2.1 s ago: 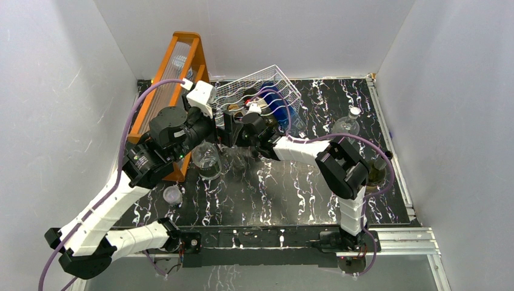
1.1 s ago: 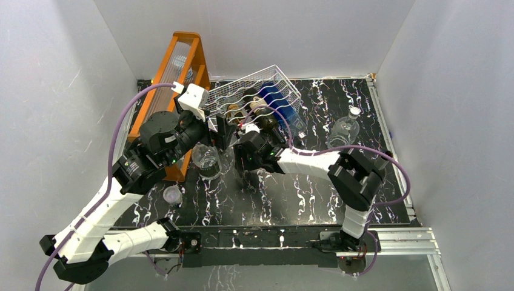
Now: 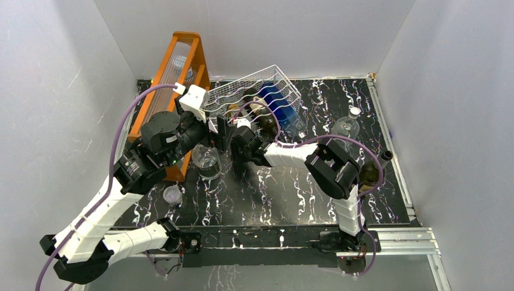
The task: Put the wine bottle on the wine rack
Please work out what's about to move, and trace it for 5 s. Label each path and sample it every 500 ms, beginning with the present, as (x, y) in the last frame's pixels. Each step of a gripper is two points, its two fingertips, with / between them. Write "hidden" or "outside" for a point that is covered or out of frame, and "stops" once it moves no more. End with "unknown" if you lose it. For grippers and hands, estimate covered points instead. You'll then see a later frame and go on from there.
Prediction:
clear glass bottle: (344, 133) (344, 133) (344, 133) (344, 133) (344, 133) (343, 133) (341, 135) (325, 156) (296, 165) (280, 170) (275, 173)
robot's left gripper: (209, 113)/(236, 125) (209, 114)/(236, 126) (203, 114)/(230, 126) (200, 129)/(226, 141) (205, 138)/(229, 150) (211, 141)/(234, 154) (212, 142)/(234, 155) (220, 142)/(242, 154) (228, 142)/(250, 153) (239, 153)/(260, 160) (242, 154)/(263, 161)
robot's right gripper: (233, 157)/(240, 156) (225, 153)/(240, 150) (237, 139)/(253, 135) (301, 123)/(322, 124) (341, 111)/(361, 117) (346, 115)/(359, 118) (343, 119)/(352, 121) (331, 141)/(341, 142) (302, 152)/(310, 152) (297, 167)/(304, 165) (288, 175)/(295, 173)

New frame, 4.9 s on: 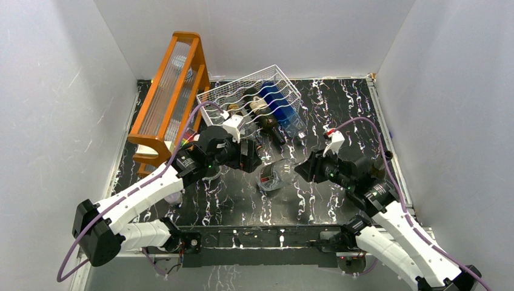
clear glass bottle: (278, 173) (270, 173) (268, 173) (259, 171) (254, 170) (253, 170) (251, 169) (250, 168) (251, 167) (259, 174) (266, 172)
robot's left gripper: (240, 154)/(261, 161) (242, 153)/(263, 160) (241, 147)/(264, 153) (233, 140)/(256, 145) (226, 135)/(250, 141) (221, 133)/(246, 139) (218, 132)/(243, 139) stops
robot's right gripper: (295, 168)/(303, 166) (287, 179)/(294, 177) (285, 191)/(292, 188) (279, 194)/(285, 191) (273, 195)/(280, 191) (270, 196)/(279, 192) (266, 191)/(277, 184) (261, 190)/(272, 181) (262, 185)/(268, 181) (270, 191)/(277, 187) (279, 198)/(286, 193)

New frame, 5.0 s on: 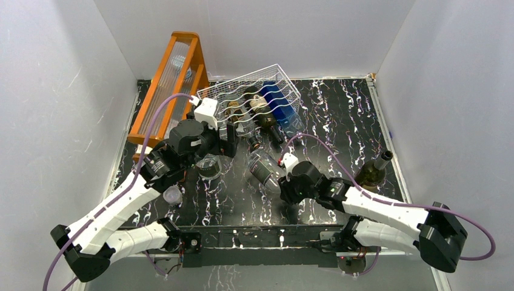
clear glass bottle: (267, 172) (261, 156) (225, 110) (219, 104) stops
robot's left gripper: (213, 130)/(239, 137) (201, 121)/(228, 128) (189, 122)/(217, 130) (173, 123)/(203, 129) (174, 122)/(203, 128) (176, 122)/(205, 128) (176, 122)/(205, 129) (183, 125)/(211, 133) (219, 131)/(241, 144) (224, 132)/(246, 145) (221, 138)/(243, 151)
robot's right gripper: (281, 195)/(287, 190) (275, 182)/(282, 178) (237, 139)/(245, 135) (227, 127)/(234, 125) (220, 126)/(228, 125) (216, 124)/(226, 123) (216, 113)/(233, 111) (247, 107)/(267, 104) (324, 97)/(350, 101) (367, 117)/(392, 127) (374, 141)/(396, 153)

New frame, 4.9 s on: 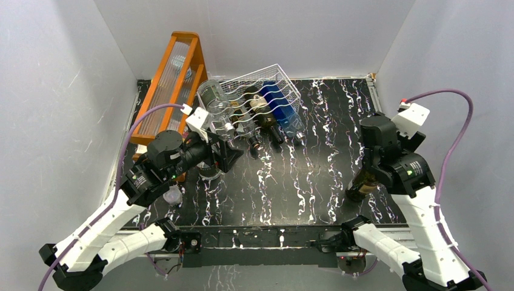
dark green wine bottle: (367, 178) (365, 178) (363, 177) (316, 164) (298, 173) (283, 166) (277, 162) (275, 163) (273, 140) stops
robot's left gripper: (222, 137)/(243, 150) (224, 138)/(246, 151) (228, 137)/(249, 149) (242, 141)/(260, 155) (266, 147)/(279, 165) (273, 160)/(281, 177) (277, 166)/(283, 182) (276, 169)/(281, 184) (269, 149)/(276, 168) (261, 121)/(268, 141) (266, 116)/(265, 133)
robot's right gripper: (376, 132)/(399, 145) (380, 151)/(391, 157) (368, 147)/(378, 150) (324, 139)/(333, 139) (307, 144)/(314, 143) (298, 135)/(305, 134) (294, 129)/(300, 128) (292, 128)/(298, 128) (291, 130)/(306, 125) (301, 121)/(320, 113) (295, 144)/(312, 136)

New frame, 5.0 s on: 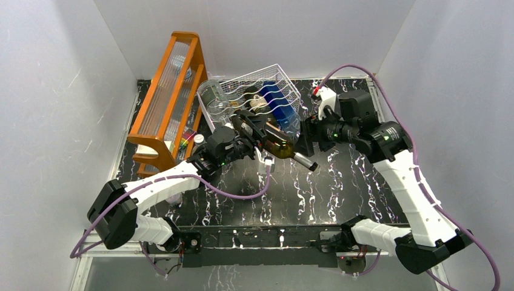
dark green wine bottle: (273, 141) (273, 135) (271, 133) (274, 128) (287, 112) (285, 108) (264, 109) (253, 100) (245, 103) (240, 103) (239, 102)
robot's left gripper: (267, 117)/(265, 134) (271, 113)/(267, 129) (271, 113)/(266, 130) (271, 106)/(268, 128) (263, 111)/(263, 137) (229, 109)/(248, 134) (216, 127)/(240, 139) (204, 132)/(229, 142) (202, 133)/(228, 143) stops
robot's right gripper: (293, 147)/(310, 138) (288, 160)/(302, 151) (286, 165)/(291, 161) (292, 160)/(298, 156) (299, 150)/(306, 147) (294, 144)/(301, 142) (273, 145)/(279, 143) (259, 131)/(265, 130) (250, 133)/(256, 133) (245, 131)/(251, 131) (242, 130)/(248, 131)

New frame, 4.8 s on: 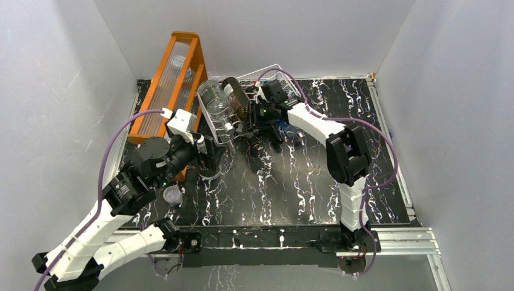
clear glass bottle: (206, 159) (206, 159) (206, 159) (206, 159) (206, 159) (206, 159) (221, 166) (238, 172) (245, 175) (248, 183) (250, 186)
robot's left gripper: (201, 135)/(226, 145) (201, 136)/(226, 146) (196, 135)/(222, 146) (175, 127)/(204, 138) (161, 128)/(190, 137) (158, 129)/(187, 137) (168, 129)/(197, 138) (184, 135)/(212, 143) (214, 145)/(238, 150) (217, 154)/(239, 155) (224, 163)/(244, 164)
robot's right gripper: (243, 130)/(249, 130) (238, 127)/(251, 128) (245, 122)/(262, 120) (239, 131)/(254, 122) (202, 151)/(216, 138) (195, 146)/(202, 139) (209, 151)/(216, 144) (239, 160)/(246, 154) (257, 171)/(264, 166) (271, 203)/(277, 198) (274, 213)/(280, 208)

